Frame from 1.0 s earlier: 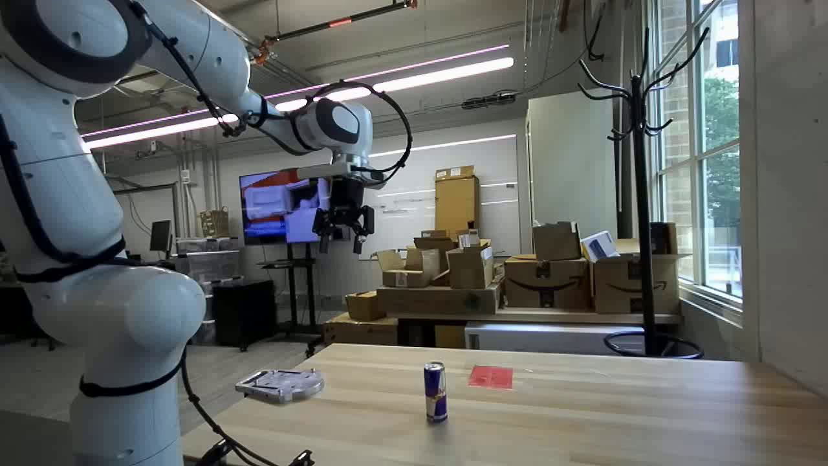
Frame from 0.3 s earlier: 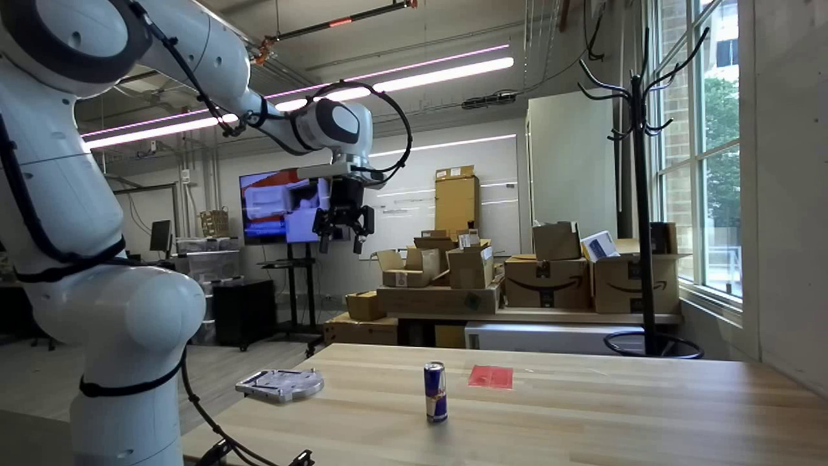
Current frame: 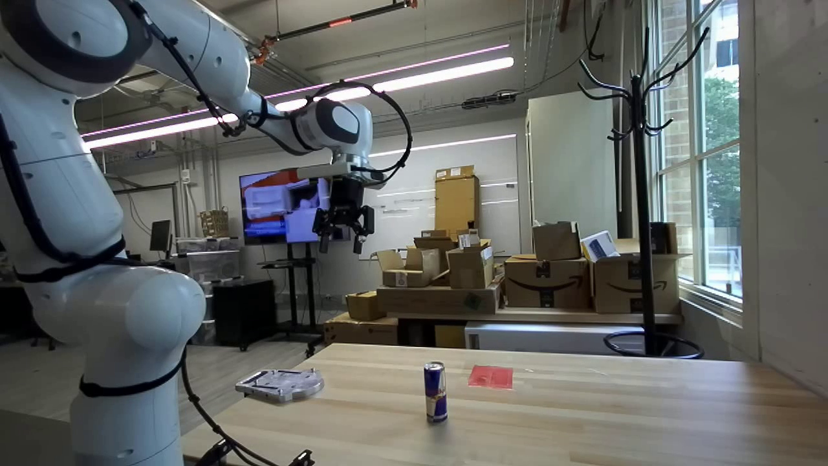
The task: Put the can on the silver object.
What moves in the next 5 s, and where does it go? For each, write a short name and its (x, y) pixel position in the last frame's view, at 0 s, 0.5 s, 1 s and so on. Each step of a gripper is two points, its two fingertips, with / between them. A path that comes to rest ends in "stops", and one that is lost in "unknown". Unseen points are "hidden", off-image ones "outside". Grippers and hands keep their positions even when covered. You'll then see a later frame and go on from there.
blue Red Bull can: (436, 392) (436, 392) (436, 392) (436, 392) (436, 392) (436, 392) (436, 392) (436, 392) (435, 392) (433, 387) (397, 339)
gripper: (358, 254)/(325, 254) (358, 255)/(326, 255) (389, 269)/(361, 264) (427, 300)/(401, 295) (437, 330)/(412, 325) (444, 357)/(419, 351) (441, 370)/(416, 362) (447, 381)/(422, 374) (445, 385)/(427, 379) (443, 382)/(428, 377) (410, 333)/(394, 329)

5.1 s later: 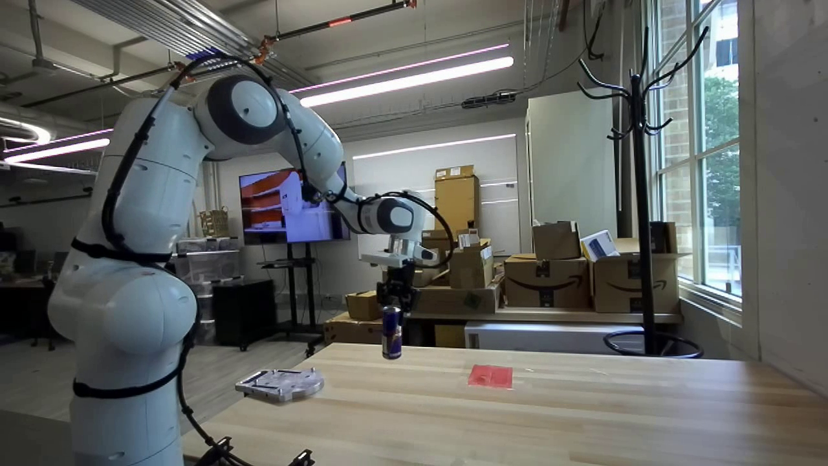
blue Red Bull can: (392, 333) (334, 322) (297, 329) (279, 338) (276, 343) (282, 349) (289, 352) (292, 354) stops
gripper: (403, 327)/(387, 323) (340, 312)/(322, 311) (306, 318)/(287, 319) (289, 327)/(270, 329) (284, 333)/(266, 335) (290, 339)/(273, 341) (303, 342)/(287, 344) (305, 347)/(289, 349) (308, 347)/(283, 351) (305, 326)/(278, 329) (335, 294)/(307, 295)

